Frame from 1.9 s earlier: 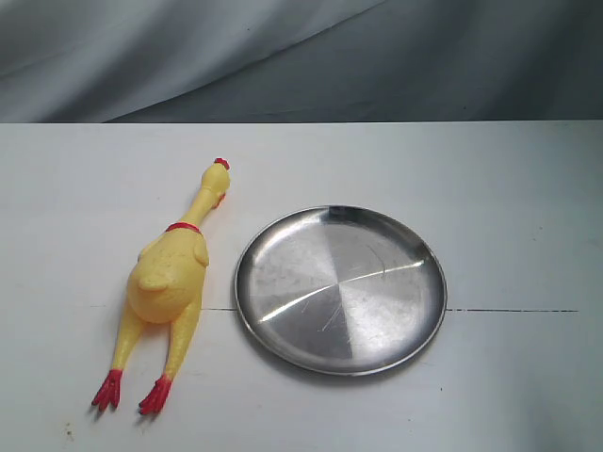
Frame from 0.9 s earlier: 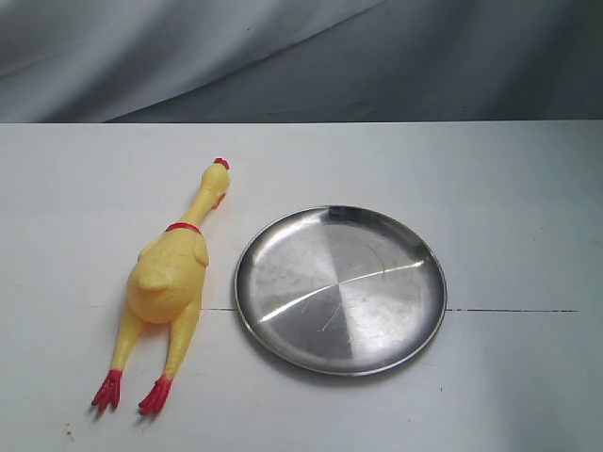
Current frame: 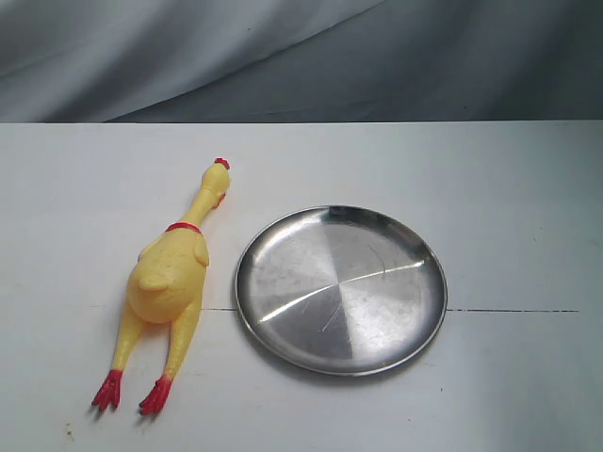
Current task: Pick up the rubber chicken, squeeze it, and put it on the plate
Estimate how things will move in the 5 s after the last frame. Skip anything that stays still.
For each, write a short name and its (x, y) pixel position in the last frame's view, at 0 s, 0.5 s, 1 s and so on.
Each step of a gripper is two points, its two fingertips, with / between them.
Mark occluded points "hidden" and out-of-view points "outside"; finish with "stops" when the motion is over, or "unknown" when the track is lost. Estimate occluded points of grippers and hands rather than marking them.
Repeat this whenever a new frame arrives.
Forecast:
robot's left gripper: outside outside outside outside (33, 252)/(33, 252) (33, 260)/(42, 254) (62, 276)/(93, 263) (75, 301)/(120, 304) (94, 328)/(140, 332) (104, 327)/(148, 335) (110, 324)/(152, 334)
robot's right gripper: outside outside outside (524, 291)/(524, 291) (505, 253)/(505, 253) (459, 197)/(459, 197) (340, 217)/(340, 217) (335, 213)/(335, 213) (330, 201)/(330, 201) stops

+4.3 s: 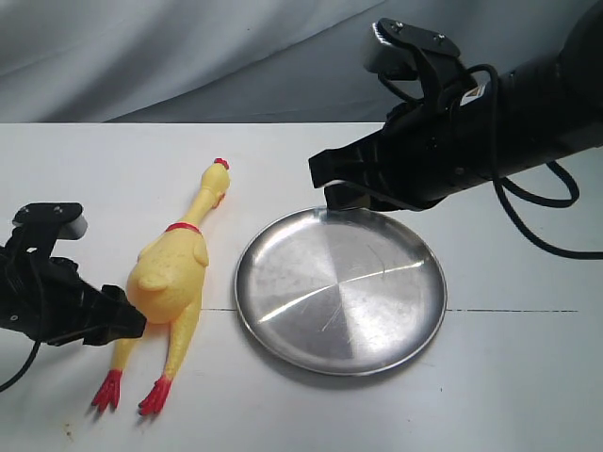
yellow rubber chicken: (168, 281) (168, 281) (168, 281) (168, 281) (168, 281) (170, 279) (173, 276) (175, 269) (175, 268) (178, 245) (176, 206)
robot's left gripper: (103, 321)/(147, 327) (110, 329)/(152, 338) (110, 321)/(151, 334) (115, 319)/(153, 332) (116, 325)/(154, 338) (120, 324)/(154, 338) (130, 314)/(164, 334) (133, 317)/(163, 332) (141, 315)/(154, 322) (142, 284)/(149, 287) (142, 247)/(148, 249)

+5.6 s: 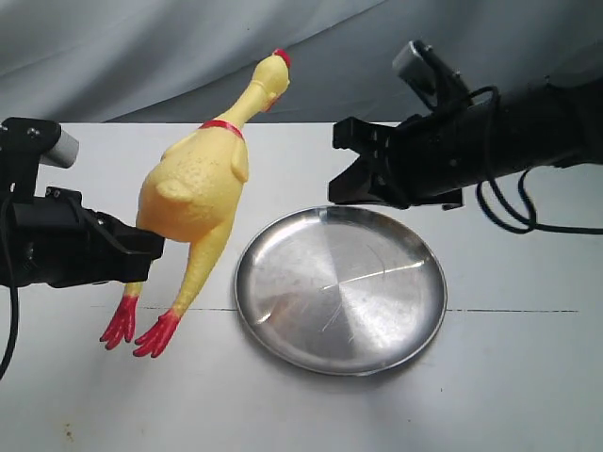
yellow rubber chicken: (193, 192) (210, 185) (231, 167) (253, 186) (257, 191) (268, 188) (269, 189) (270, 184) (269, 183) (267, 183) (270, 187)
robot's left gripper: (158, 241)/(163, 243) (169, 247)/(174, 249) (196, 225)/(199, 227) (213, 237)/(216, 239) (220, 249)/(223, 250) (230, 232)/(233, 233) (234, 236)/(237, 238) (236, 228)/(239, 229) stops
robot's right gripper: (330, 196)/(330, 196) (320, 151)/(327, 170) (291, 108)/(309, 177) (277, 126)/(300, 191) (238, 141)/(266, 204) (240, 142)/(269, 204) (248, 157)/(268, 194) (250, 156)/(268, 190) (251, 155)/(270, 189) (249, 141)/(288, 205) (239, 135)/(271, 210)

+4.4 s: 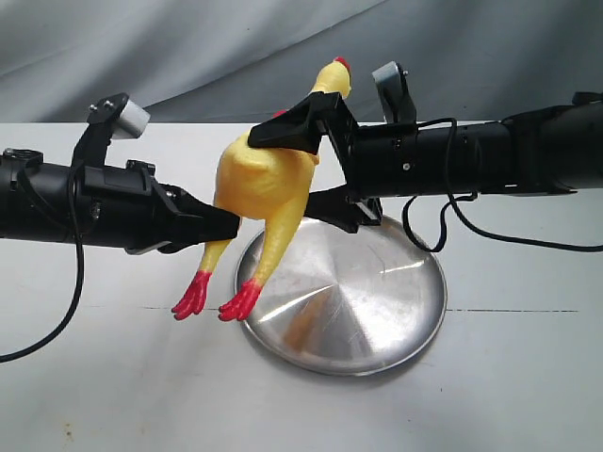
yellow rubber chicken: (267, 182) (269, 186) (272, 190) stops
robot's left gripper: (237, 226)/(240, 227) (238, 228)/(240, 229) (238, 232)/(241, 234) (238, 233)/(241, 234) (238, 233)/(241, 234) (238, 234)/(241, 235) (239, 234)/(242, 235) (239, 234)/(242, 235) (239, 234)/(242, 235) (238, 237)/(240, 238) (237, 238)/(240, 240)
robot's right gripper: (248, 142)/(288, 204) (241, 136)/(274, 210) (245, 157)/(264, 199) (245, 158)/(264, 198) (240, 146)/(269, 207) (239, 140)/(272, 211) (246, 158)/(263, 202) (246, 159)/(263, 201) (244, 140)/(278, 215) (246, 151)/(268, 203) (247, 159)/(264, 198)

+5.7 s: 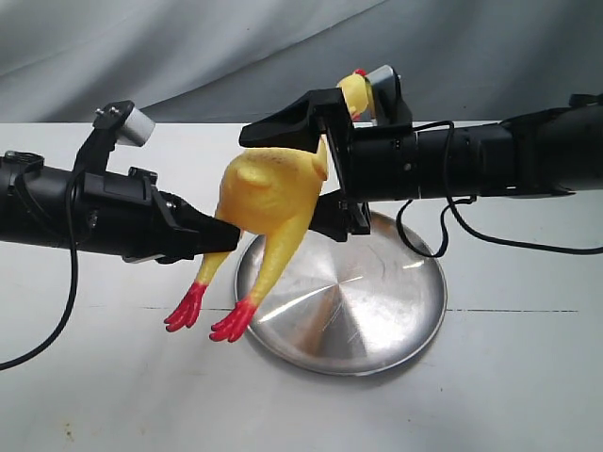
yellow rubber chicken: (271, 196) (263, 191) (260, 178) (271, 205) (282, 233) (325, 258) (337, 269) (342, 277) stops
robot's left gripper: (237, 239)/(239, 240) (227, 222)/(229, 223) (219, 219)/(221, 221) (227, 239)/(229, 240) (251, 269)/(253, 269) (307, 289)/(309, 289) (297, 301)/(306, 303) (288, 301)/(319, 311) (213, 116)/(214, 117) outside outside
robot's right gripper: (239, 141)/(273, 211) (256, 156)/(291, 222) (294, 143)/(320, 213) (348, 132)/(368, 199) (412, 138)/(412, 138) (444, 75)/(444, 75) (444, 97)/(444, 97) (444, 97)/(444, 97) (472, 128)/(472, 128) (541, 26)/(541, 26) outside

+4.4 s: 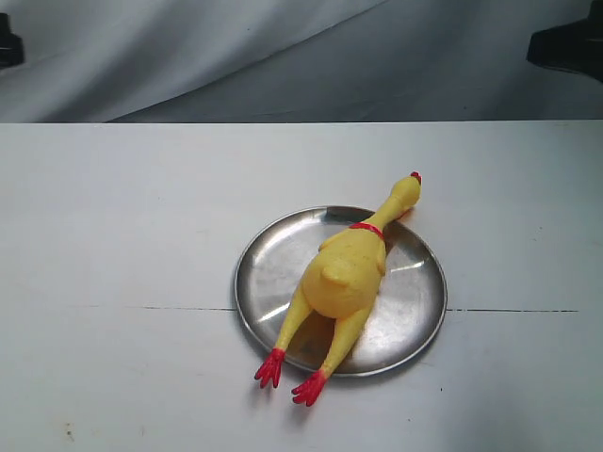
robot's left gripper: (22, 45)/(22, 45) outside outside outside outside outside outside outside stops
robot's right gripper: (532, 47)/(532, 47) outside outside outside outside outside outside outside outside outside outside

